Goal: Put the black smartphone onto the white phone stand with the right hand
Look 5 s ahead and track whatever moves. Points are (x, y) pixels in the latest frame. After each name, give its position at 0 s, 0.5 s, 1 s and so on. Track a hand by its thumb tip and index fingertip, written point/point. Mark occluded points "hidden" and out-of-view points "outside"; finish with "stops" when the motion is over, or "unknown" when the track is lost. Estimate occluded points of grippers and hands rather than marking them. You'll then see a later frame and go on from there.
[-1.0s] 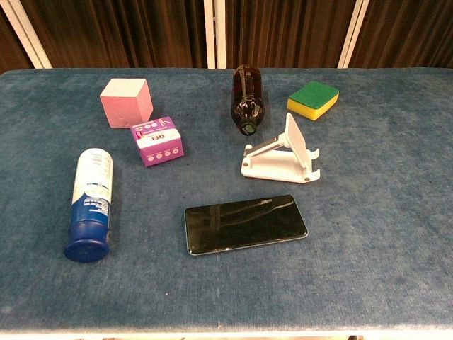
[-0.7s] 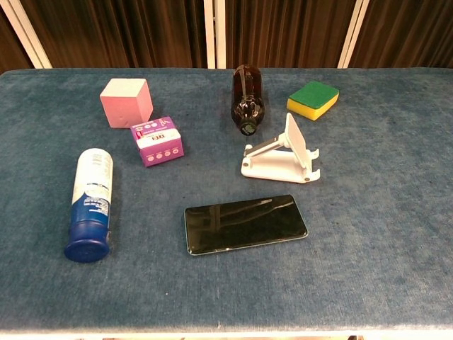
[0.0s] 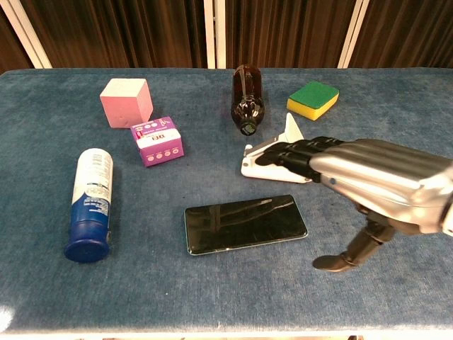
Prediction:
black smartphone: (245, 225) (245, 225) (245, 225) (243, 221) (235, 217) (221, 206) (239, 151) (288, 94) (302, 97) (291, 107) (289, 114)
right robot hand: (316, 263)/(257, 161) (239, 256)/(205, 193) (234, 254)/(202, 198) (230, 252)/(202, 200) (220, 247)/(194, 194) (209, 237)/(180, 180) (228, 173)/(201, 112) (277, 101)/(262, 46) (294, 102)/(287, 50) (283, 114)/(275, 60) (281, 122)/(274, 66)

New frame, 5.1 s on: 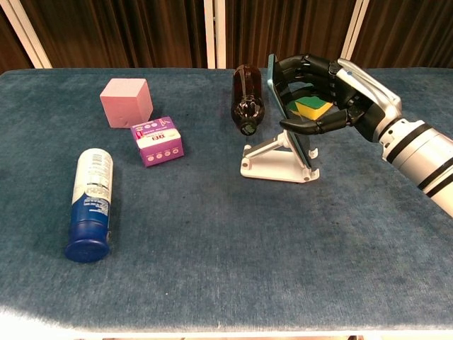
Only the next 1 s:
black smartphone: (290, 115) (291, 125) (291, 125)
right robot hand: (282, 123)/(275, 67) (285, 127)/(282, 56) (361, 118)/(355, 17)

